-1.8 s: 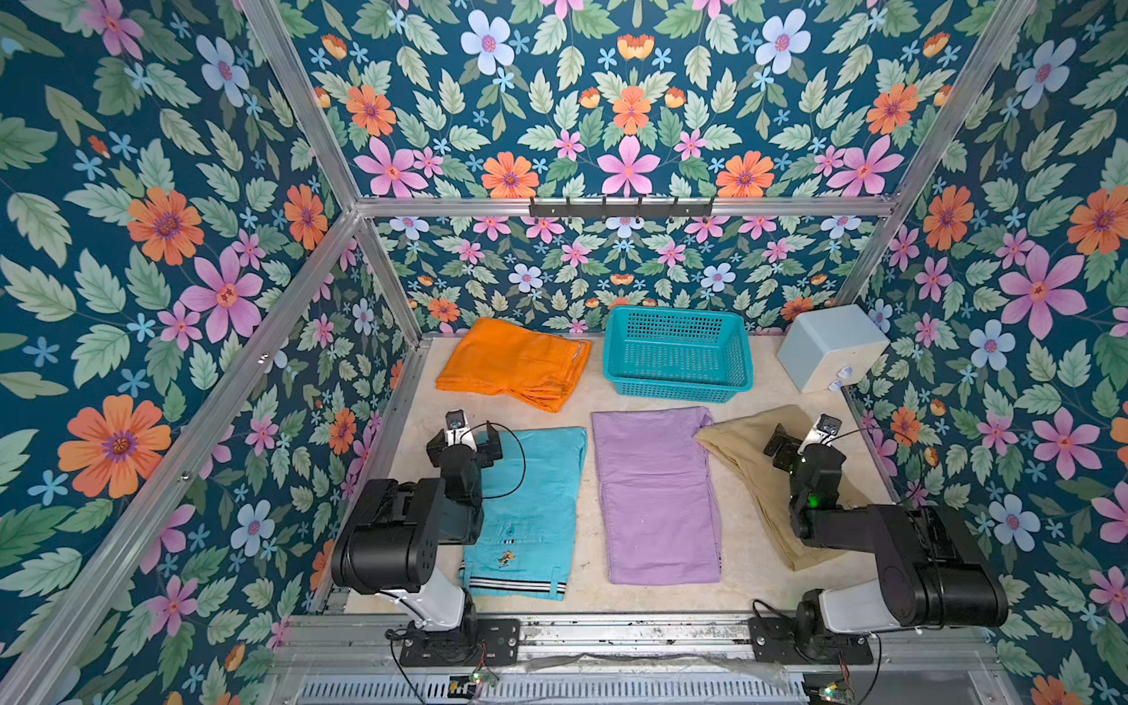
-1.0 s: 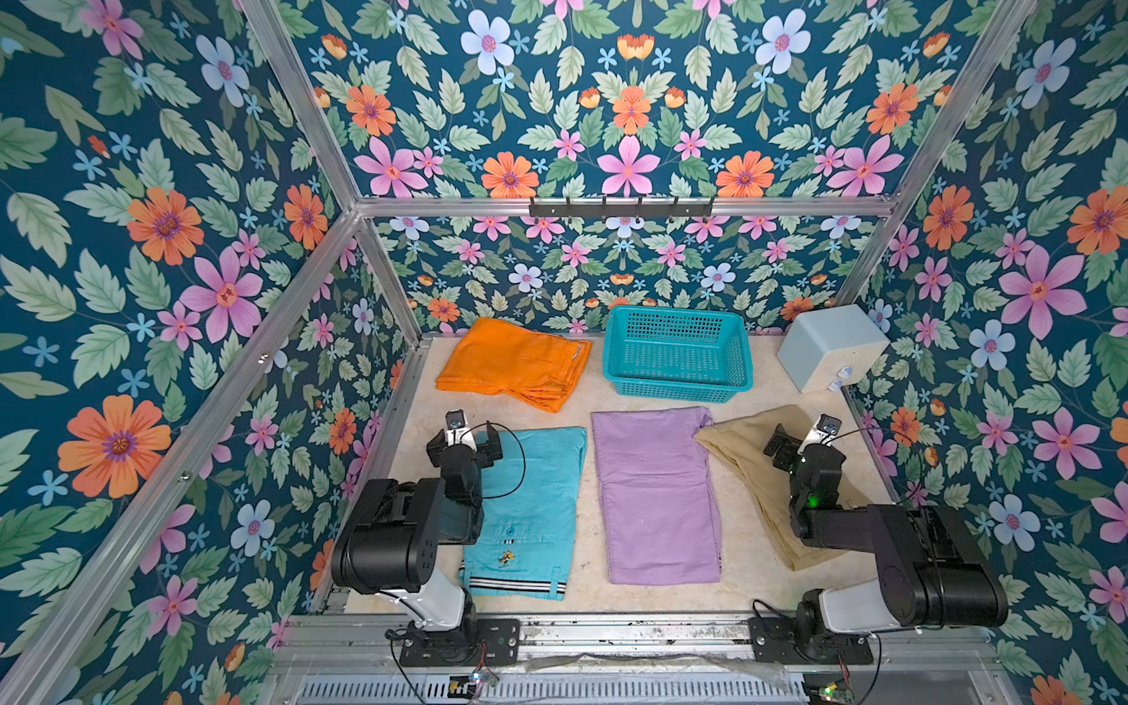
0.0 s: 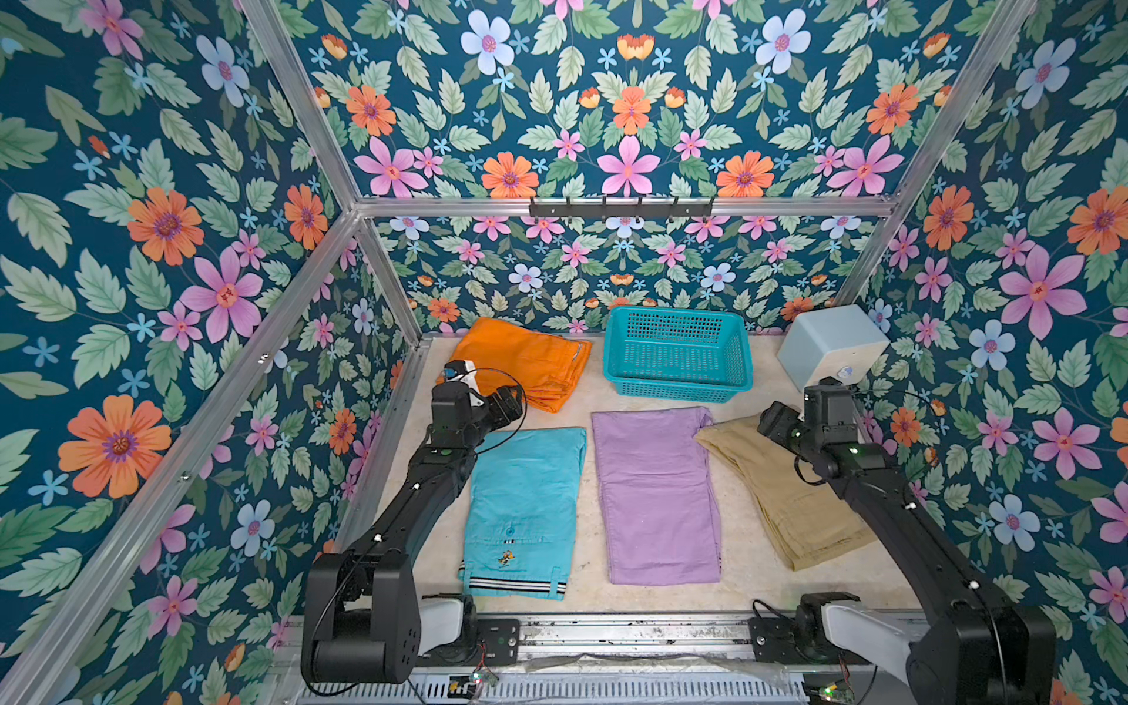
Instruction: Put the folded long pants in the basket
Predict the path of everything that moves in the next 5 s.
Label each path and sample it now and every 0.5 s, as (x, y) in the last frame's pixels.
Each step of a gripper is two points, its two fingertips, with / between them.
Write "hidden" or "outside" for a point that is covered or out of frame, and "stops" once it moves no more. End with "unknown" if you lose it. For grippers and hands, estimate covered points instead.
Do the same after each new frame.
folded khaki pants: (795, 483) (794, 484) (794, 484) (780, 488) (728, 503) (720, 504) (707, 495) (684, 483) (661, 471) (650, 451) (659, 420)
folded purple pants: (657, 495) (657, 495) (657, 495) (657, 495) (657, 496) (655, 499) (651, 497) (635, 490) (619, 484) (610, 479) (610, 479)
robot's left gripper: (489, 401)/(518, 389) (534, 423)/(562, 415) (546, 432)/(573, 425) (556, 437)/(580, 428) (600, 460)/(621, 446) (656, 480)/(672, 471) (667, 446)/(669, 445) (606, 441)/(608, 440) (601, 444)/(603, 443) (600, 445)/(602, 444) (600, 426)/(603, 426)
robot's right gripper: (763, 415)/(797, 434) (722, 468)/(763, 462) (729, 474)/(757, 460) (729, 465)/(732, 464) (683, 515)/(685, 511) (682, 523)/(682, 518) (669, 527)/(683, 483) (720, 431)/(749, 438) (716, 477)/(740, 498) (707, 476)/(715, 483) (729, 455)/(731, 457)

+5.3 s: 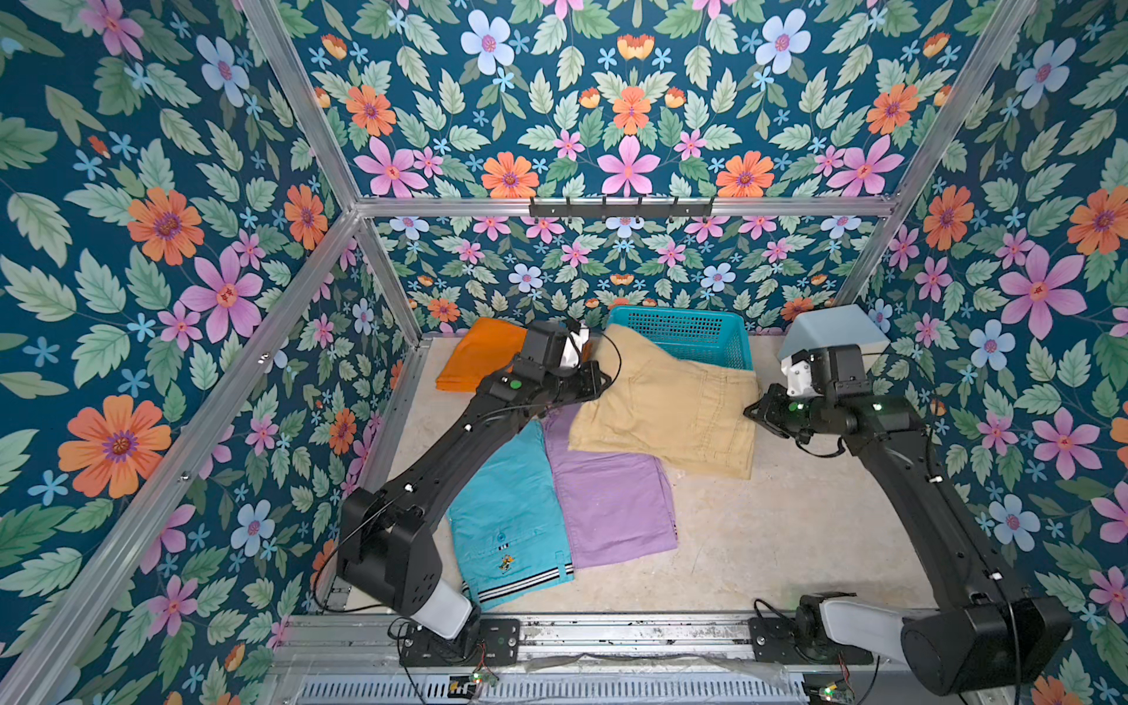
folded khaki pants: (665, 402) (666, 338) (671, 347) (677, 349) (686, 352) (694, 353) stops
robot's left gripper: (606, 381)/(608, 381) (609, 321)/(612, 320) (617, 334)/(620, 333) (620, 337)/(622, 336) (612, 330)/(624, 326) (595, 330)/(610, 326) (504, 364)/(520, 356) (491, 399)/(508, 388) (489, 406)/(508, 394) (486, 409)/(505, 397) (462, 409)/(484, 393)
robot's right gripper: (747, 412)/(751, 414) (738, 335)/(741, 337) (738, 340)/(741, 342) (736, 345)/(739, 347) (743, 352)/(745, 354) (745, 340)/(767, 351) (702, 350)/(728, 362) (573, 368)/(597, 382) (561, 373)/(580, 390) (560, 383)/(561, 384) (553, 382)/(555, 385)

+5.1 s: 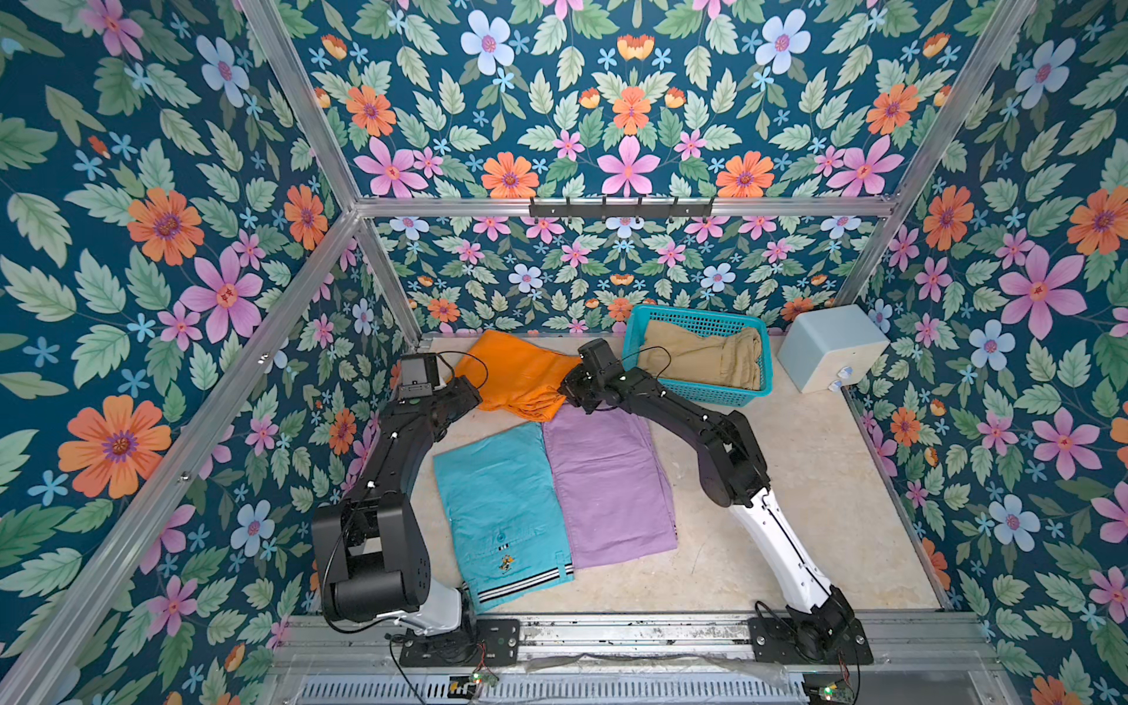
folded orange pants: (515, 375) (546, 405) (546, 405) (544, 403) (556, 384) (598, 345) (635, 346) (672, 347) (694, 347) stops
robot's left gripper: (456, 408)/(478, 391) (456, 407)/(478, 393) (486, 408)/(501, 397) (497, 395)/(503, 389) (486, 367)/(487, 366) (533, 332)/(535, 331) (624, 319)/(626, 318) (637, 331)/(639, 330) (634, 336)/(636, 335) stops
robot's right gripper: (559, 388)/(561, 391) (596, 406)/(599, 409) (594, 415)/(597, 417) (591, 409)/(593, 411) (579, 373)/(581, 376) (658, 335)/(661, 337) (751, 337)/(754, 340) (755, 347)/(759, 349) (751, 354)/(754, 356) stops

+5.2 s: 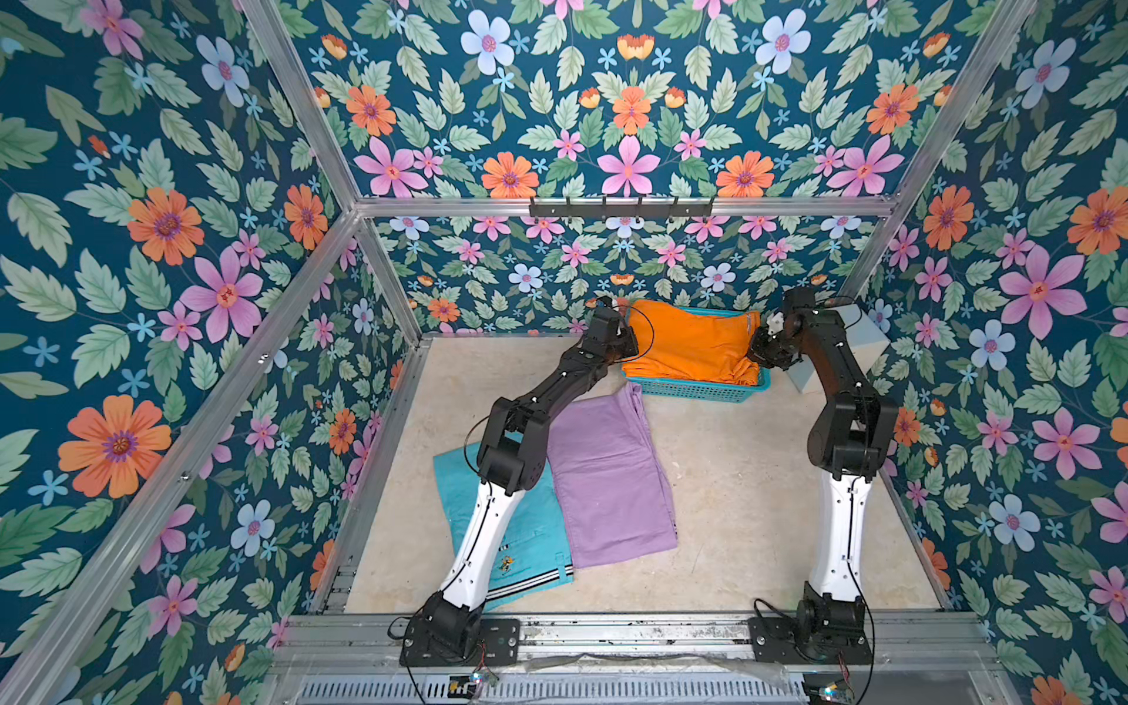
folded purple pants: (610, 479) (610, 479) (610, 479) (610, 479) (610, 479) (609, 479) (612, 471) (644, 461) (663, 463) (659, 462) (645, 453)
robot's left gripper: (629, 335)/(631, 335) (630, 325)/(632, 325) (630, 337)/(632, 336) (605, 309)/(622, 305) (500, 393)/(534, 378) (493, 413)/(529, 398) (504, 424)/(537, 410) (534, 438)/(564, 428) (556, 438)/(587, 432) (565, 439)/(592, 436) (570, 440)/(596, 438)
robot's right gripper: (749, 357)/(752, 359) (754, 341)/(757, 343) (750, 358)/(753, 360) (775, 330)/(795, 343) (693, 444)/(720, 465) (629, 530)/(657, 549) (623, 534)/(641, 548) (708, 491)/(709, 492) (731, 491)/(754, 519) (711, 493)/(732, 518) (700, 493)/(710, 504)

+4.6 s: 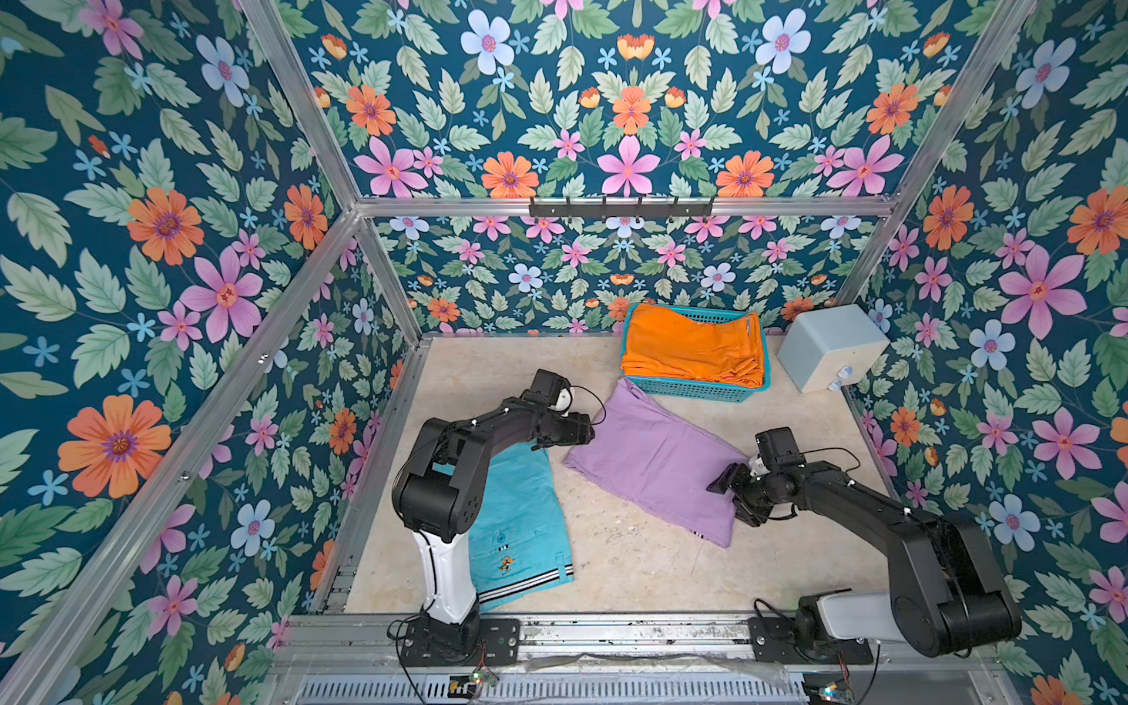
folded purple pants: (657, 462) (641, 451) (636, 448) (631, 447) (643, 455) (670, 467) (670, 467) (669, 458) (687, 392) (707, 338) (701, 337)
robot's left gripper: (567, 440)/(594, 437) (570, 441)/(596, 439) (573, 443)/(598, 441) (574, 443)/(598, 441) (567, 449)/(594, 447) (589, 448)/(611, 447) (609, 448)/(610, 448) (592, 451)/(594, 451) (606, 374)/(608, 374) (635, 320)/(636, 320) (630, 324)/(631, 324)
robot's right gripper: (708, 493)/(727, 515) (698, 494)/(707, 503) (687, 486)/(702, 499) (682, 489)/(685, 492) (711, 496)/(714, 498) (735, 501)/(740, 502) (735, 501)/(739, 502) (735, 478)/(739, 479) (759, 410)/(763, 411) (776, 350)/(780, 352) (766, 351)/(769, 352)

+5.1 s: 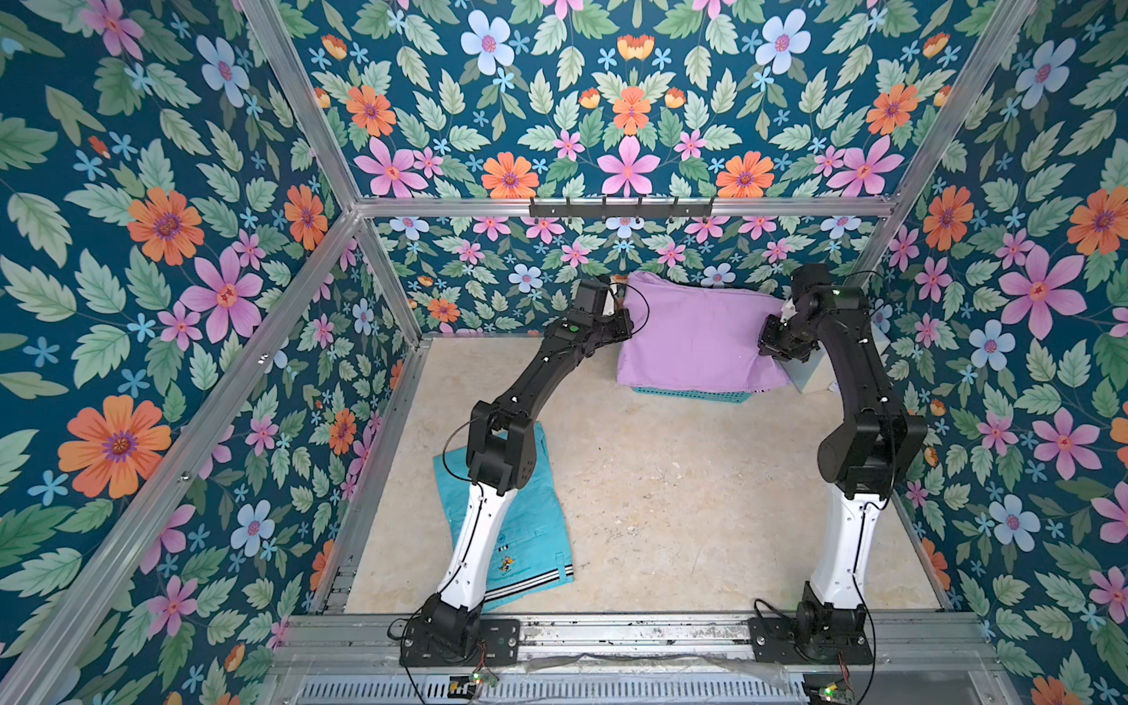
folded purple pants: (700, 337) (700, 341) (701, 350) (693, 368) (682, 392) stops
teal plastic basket: (696, 352) (696, 352) (695, 354) (688, 372) (680, 404) stops
robot's left gripper: (629, 324)/(631, 324) (632, 323)/(633, 323) (631, 338)/(632, 338) (618, 370)/(619, 369) (606, 371)/(608, 370) (608, 381)/(609, 380) (607, 388)/(608, 388) (587, 371)/(609, 365) (631, 355)/(631, 355) (621, 359)/(622, 359) (614, 391)/(614, 391)
robot's right gripper: (765, 351)/(768, 353) (763, 357)/(767, 359) (756, 371)/(759, 372) (749, 394)/(752, 396) (751, 399)/(754, 401) (747, 409)/(750, 411) (742, 414)/(745, 416) (761, 382)/(786, 401) (743, 370)/(744, 371) (733, 374)/(734, 375) (734, 412)/(737, 414)

